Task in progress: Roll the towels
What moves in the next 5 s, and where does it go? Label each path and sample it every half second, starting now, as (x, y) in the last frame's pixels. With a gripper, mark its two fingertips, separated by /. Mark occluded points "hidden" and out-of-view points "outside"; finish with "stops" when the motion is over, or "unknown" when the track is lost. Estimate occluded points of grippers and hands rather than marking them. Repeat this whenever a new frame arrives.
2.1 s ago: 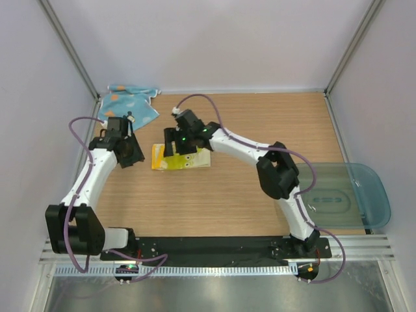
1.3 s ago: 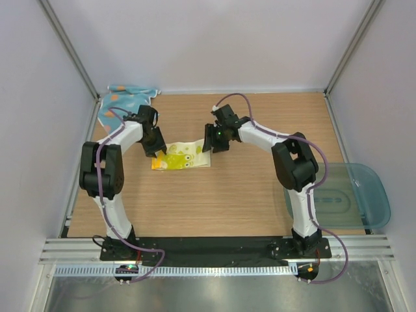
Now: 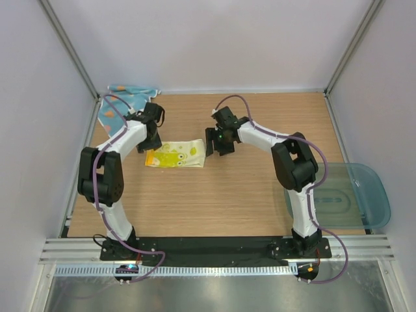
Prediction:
yellow-green patterned towel: (176, 154) (176, 154) (176, 154) (176, 154) (176, 155) (177, 156) (179, 157) (180, 158) (180, 158) (188, 162) (198, 168)
robot's left gripper: (144, 152)/(154, 149) (162, 151)/(165, 150) (162, 158)/(164, 158) (164, 159)/(166, 158) (159, 154)/(164, 153) (156, 161)/(159, 160) (159, 163)/(163, 162) (151, 147)/(160, 145) (131, 161)/(146, 158) (132, 160)/(146, 157) (159, 161)/(171, 161)
robot's right gripper: (207, 155)/(220, 154) (192, 149)/(193, 149) (200, 169)/(200, 170) (202, 163)/(202, 163) (192, 146)/(193, 146) (202, 150)/(202, 150) (213, 153)/(214, 153) (217, 156)/(225, 159) (204, 167)/(212, 170) (209, 169)/(210, 169) (221, 182)/(238, 184)

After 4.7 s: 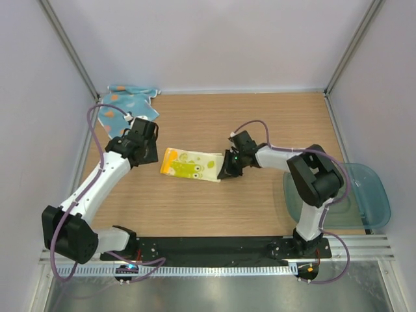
yellow-green patterned towel: (192, 164) (200, 170) (200, 170) (198, 170) (198, 170) (195, 170) (193, 170) (196, 173) (197, 174) (199, 175) (202, 176)
robot's left gripper: (139, 160)/(152, 158) (173, 159)/(188, 162) (214, 174)/(221, 177) (223, 181)/(229, 184) (220, 185)/(226, 188) (219, 187)/(219, 187) (216, 186)/(216, 186) (220, 185)/(220, 185) stops
robot's right gripper: (218, 178)/(219, 178) (237, 168)/(259, 171) (263, 152)/(287, 158) (266, 154)/(289, 159) (263, 157)/(286, 162) (251, 161)/(272, 167) (228, 165)/(244, 174) (223, 168)/(231, 173) (226, 169)/(226, 169) (232, 159)/(247, 165) (244, 150)/(260, 156)

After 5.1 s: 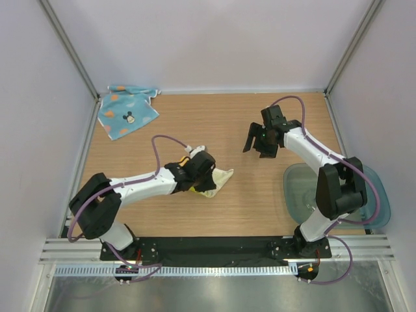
yellow-green patterned towel: (203, 176) (198, 177) (196, 179) (193, 179) (191, 177) (190, 176) (189, 176) (188, 175) (187, 175) stops
robot's left gripper: (215, 187)/(215, 187) (208, 189)/(208, 189) (204, 196)/(204, 196) (194, 198)/(194, 198) (197, 196)/(197, 196) (193, 193)/(194, 192) (185, 181)/(187, 180) (203, 185)/(205, 186) (196, 191)/(201, 193) (197, 193)/(203, 195) (196, 195)/(204, 198)
robot's right gripper: (244, 151)/(260, 156) (237, 150)/(249, 154) (220, 166)/(220, 166) (212, 173)/(212, 173) (207, 182)/(207, 182) (204, 181)/(204, 181) stops

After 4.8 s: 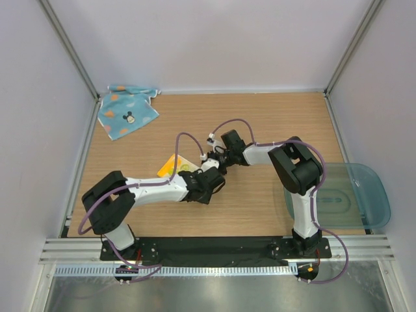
yellow-green patterned towel: (185, 176) (185, 176) (188, 178) (199, 186) (205, 190) (201, 190) (197, 190) (197, 189) (197, 188) stops
robot's left gripper: (196, 195)/(205, 198) (197, 195)/(198, 196) (200, 197)/(201, 197) (212, 207)/(213, 207) (217, 202)/(218, 202) (216, 198)/(216, 197) (206, 203)/(206, 203) (206, 202)/(206, 202) (206, 202)/(206, 202) (193, 194)/(196, 193) (206, 197)/(211, 198)
robot's right gripper: (203, 180)/(203, 180) (203, 180)/(203, 180) (213, 173)/(214, 173) (241, 159)/(241, 159) (240, 173)/(246, 175) (226, 182)/(237, 184) (220, 185)/(231, 186) (210, 188)/(221, 188) (208, 188)/(211, 188) stops

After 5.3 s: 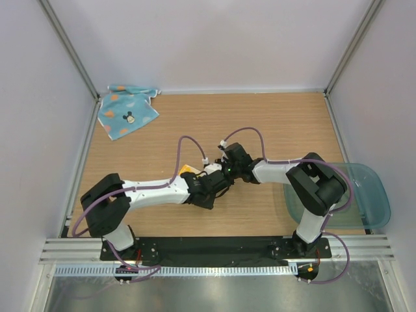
yellow-green patterned towel: (196, 185) (196, 185) (196, 185) (195, 185) (200, 185) (206, 187) (206, 187) (201, 186) (197, 183) (195, 182) (194, 180)
robot's left gripper: (202, 202)/(208, 204) (202, 199)/(210, 202) (199, 200)/(208, 204) (201, 202)/(203, 202) (206, 202)/(207, 203) (212, 204)/(213, 204) (209, 204)/(211, 204) (209, 194)/(210, 193) (200, 196)/(201, 195) (197, 195)/(198, 194) (196, 193)/(197, 192)
robot's right gripper: (208, 185)/(210, 186) (208, 186)/(210, 186) (208, 186)/(210, 186) (208, 186)/(210, 186) (214, 183)/(220, 184) (226, 179)/(235, 181) (239, 175)/(248, 176) (238, 177)/(247, 179) (219, 175)/(231, 177) (204, 182)/(214, 182) (201, 180)/(205, 181)

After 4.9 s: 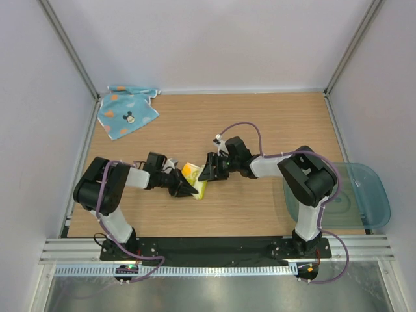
yellow-green patterned towel: (194, 180) (194, 180) (195, 181) (197, 181) (198, 181) (198, 181) (201, 182) (210, 188) (214, 192) (212, 193) (209, 193)
robot's left gripper: (196, 194)/(197, 193) (193, 193)/(194, 191) (185, 188)/(191, 187) (200, 189)/(206, 192) (200, 194)/(208, 200) (199, 191)/(207, 198) (201, 193)/(203, 194) (214, 199)/(216, 200) (215, 205)/(217, 206) (211, 202)/(213, 202) (211, 203)/(212, 202)
robot's right gripper: (199, 179)/(207, 180) (201, 180)/(204, 180) (202, 181)/(205, 181) (205, 182)/(208, 183) (206, 183)/(209, 183) (206, 183)/(209, 183) (208, 181)/(215, 182) (220, 178)/(229, 180) (233, 170)/(245, 173) (233, 175)/(245, 178) (221, 186)/(232, 188)

